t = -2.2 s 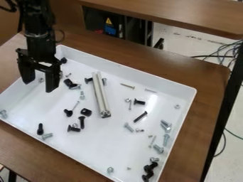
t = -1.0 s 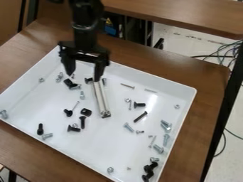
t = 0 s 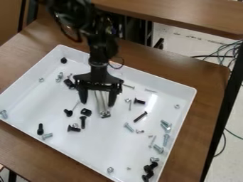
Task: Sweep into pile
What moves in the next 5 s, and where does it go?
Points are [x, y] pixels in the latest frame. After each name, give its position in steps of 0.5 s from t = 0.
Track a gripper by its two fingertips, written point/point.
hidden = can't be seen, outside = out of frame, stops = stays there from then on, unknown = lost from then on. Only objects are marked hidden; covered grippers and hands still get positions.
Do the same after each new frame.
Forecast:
aluminium extrusion bar: [101, 95] [101, 95] [100, 94] [73, 80] [53, 85] [39, 98] [36, 96] [41, 83] [58, 80] [78, 81] [109, 90]
short black round-head bolt: [64, 60] [64, 60] [64, 60] hidden hidden [64, 60] [64, 60] [64, 60] [80, 63] [99, 66] [132, 76]
black countersunk screw: hidden hidden hidden [90, 80] [90, 80] [90, 80] [90, 80] [90, 80] [95, 81] [103, 83] [107, 84]
black T-slot nut: [68, 82] [68, 82] [68, 82] hidden hidden [68, 82] [68, 82] [68, 82] [78, 85] [89, 89] [119, 99]
small black screw: [73, 86] [73, 86] [73, 86] [73, 86] [73, 86] [73, 86] [73, 86] [73, 86] [75, 90] [78, 94] [91, 105]
short silver bolt: hidden hidden [114, 98] [101, 93] [105, 93] [116, 94] [105, 97] [100, 86] [107, 87] [115, 91] [119, 93]
silver bolt: hidden [82, 95] [82, 95] [82, 95] [82, 95] [82, 95] [82, 95] [82, 95] [83, 96] [84, 97] [93, 107]
silver bolt: [76, 87] [76, 87] [76, 87] [76, 87] [76, 87] [76, 87] [76, 87] [76, 87] [79, 90] [83, 93] [97, 105]
thin silver screw: [151, 90] [151, 90] [151, 90] [151, 90] [151, 90] [151, 90] [151, 90] [151, 90] [151, 90] [151, 90] [159, 96]
black robot gripper: [84, 103]/[110, 106] [91, 104]/[111, 106] [92, 102]/[108, 104] [65, 85]/[79, 90] [44, 92]/[59, 95] [29, 107]/[45, 108] [25, 105]/[40, 106] [26, 89]/[39, 94] [43, 86]/[52, 94] [62, 88]/[69, 98] [93, 95]/[98, 106]

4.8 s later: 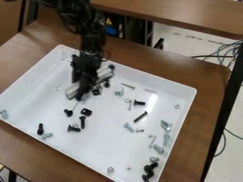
aluminium extrusion bar: [89, 82] [138, 101] [158, 122] [126, 93] [81, 75] [36, 83] [37, 96] [55, 107] [73, 117] [91, 130] [108, 137]
short black round-head bolt: [111, 68] [162, 88] [180, 101] stops
black countersunk screw: [107, 84] hidden hidden [169, 99] [168, 99] [164, 102] stops
black T-slot nut: [96, 91] [153, 112] [166, 130] stops
black countersunk screw: [139, 103] hidden hidden [162, 117] [163, 118] [165, 122] stops
small black screw: [80, 97] [109, 117] [115, 125] [115, 125] [115, 125] [115, 125] [115, 125] [115, 125] [115, 125] [124, 129] [133, 132]
short silver bolt: [119, 93] hidden hidden [151, 112] [156, 107] [159, 106] [156, 110] [156, 117] [156, 125] stops
silver bolt: [85, 98] [106, 122] [109, 128] [109, 128] [109, 128] [109, 128] [109, 128] [109, 128] [109, 128] [115, 135] [124, 139]
silver bolt: [86, 95] [114, 120] [120, 131] [120, 131] [120, 131] [120, 131] [120, 131] [120, 131] [120, 131] [128, 135] [136, 138]
thin brass screw: [128, 86] hidden hidden [172, 121] stops
thin silver screw: [151, 90] [170, 105] hidden [173, 114] stops
long black screw: [140, 117] [144, 125] [145, 145] stops
silver bolt: [129, 127] [130, 128] [137, 150] stops
black T-slot nut: [86, 112] [86, 113] [86, 113] [86, 113] [86, 113] [86, 113] [87, 114] [91, 116] [94, 118] [112, 128] [127, 134]
short black round-head bolt: [68, 113] [68, 113] [68, 113] [68, 113] [68, 113] [68, 113] [68, 113] hidden hidden hidden [117, 148]
black countersunk screw: [82, 122] [82, 122] [82, 122] [82, 122] [82, 122] [82, 122] [83, 122] [86, 123] [88, 124] [105, 135] [119, 142]
black countersunk screw: [74, 129] [74, 129] [74, 129] [74, 129] [74, 129] [74, 129] [74, 129] [76, 131] [77, 133] [93, 147] [109, 157]
black socket-head bolt: [40, 129] [40, 129] [40, 129] [40, 129] [40, 129] [40, 129] [44, 131] [52, 136] [60, 141] [83, 154] [97, 160]
silver bolt: [47, 136] [47, 136] [47, 136] [47, 136] [47, 136] [47, 136] [49, 138] [55, 143] [61, 147] [87, 158] [108, 165]
silver hex nut: [128, 100] hidden hidden [156, 133] stops
thin silver screw: [76, 106] [78, 110] [79, 111] [79, 111] [79, 111] [79, 111] [79, 111] hidden hidden hidden hidden
black robot gripper: [74, 89]/[79, 100] [121, 103]/[128, 114] [140, 124]/[149, 135] [110, 97]/[119, 107] [66, 79]/[76, 87] [20, 87]/[31, 95] [22, 101]/[33, 109] [40, 112]/[50, 121] [58, 122]/[68, 132] [75, 135]/[86, 145] [92, 144]/[103, 153]

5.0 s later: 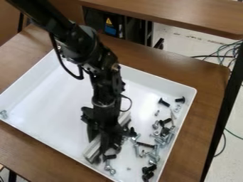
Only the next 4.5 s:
aluminium extrusion bar: [108, 137] [123, 143] [106, 121] [65, 99] [57, 100] [87, 113] [118, 126] [125, 126] [80, 106] [49, 100]
small black screw: [133, 132] [150, 135] [153, 136] [153, 136] [153, 136] [156, 134] [158, 133] stops
short silver bolt: [156, 125] [155, 125] [155, 124] [155, 124] [155, 124] [153, 123] [152, 121] [151, 126] [147, 125] [146, 124]
silver bolt: [124, 139] [140, 150] [139, 153] [139, 153] [139, 153] [139, 153] [139, 153] [139, 154] stops
silver bolt: [136, 138] [144, 140] [144, 142] [144, 142] [144, 142] [144, 142] [144, 142] [144, 144] stops
long black screw: [145, 145] [150, 147] [151, 147] stops
silver bolt: [137, 150] [142, 158] [143, 160] [143, 160] [143, 160] [143, 160] [143, 160] [143, 161] stops
black T-slot nut: [127, 134] [141, 135] [144, 136] [144, 136] [144, 136] [143, 137] [143, 137] [144, 139] stops
short black round-head bolt: [117, 148] [132, 157] [134, 158] [134, 158] [134, 158] [134, 158] [134, 158] [134, 162] stops
black countersunk screw: [119, 142] [134, 147] [136, 149] [136, 149] [136, 149] [136, 149] [136, 149] [136, 150] stops
black countersunk screw: [109, 157] [121, 161] [124, 163] [124, 163] [124, 163] [123, 162] [122, 162] [123, 164] [123, 165] [121, 165]
black socket-head bolt: [97, 160] [118, 169] [120, 174] stops
silver bolt: [108, 165] [128, 166] [132, 166] [132, 166] [132, 166] [132, 166] [132, 166] [130, 170] stops
silver hex nut: hidden hidden [122, 146] [122, 146] [122, 146] [124, 147] [126, 149] [127, 154] stops
silver hex nut: [112, 172] [125, 178] [128, 180] stops
silver hex nut: [156, 133] [156, 131] [156, 131] [156, 131] [156, 131] [157, 129] [158, 128] [157, 127] stops
thin silver screw: hidden hidden [140, 129] [140, 129] [140, 129] hidden hidden [147, 135] stops
black robot gripper: [92, 144]/[103, 153] [106, 149]/[117, 161] [89, 125]/[101, 135] [50, 105]/[62, 112] [42, 106]/[54, 113] [72, 119]/[84, 127] [103, 132]/[114, 141] [109, 132]/[121, 142] [66, 111]/[79, 119] [36, 107]/[49, 112]

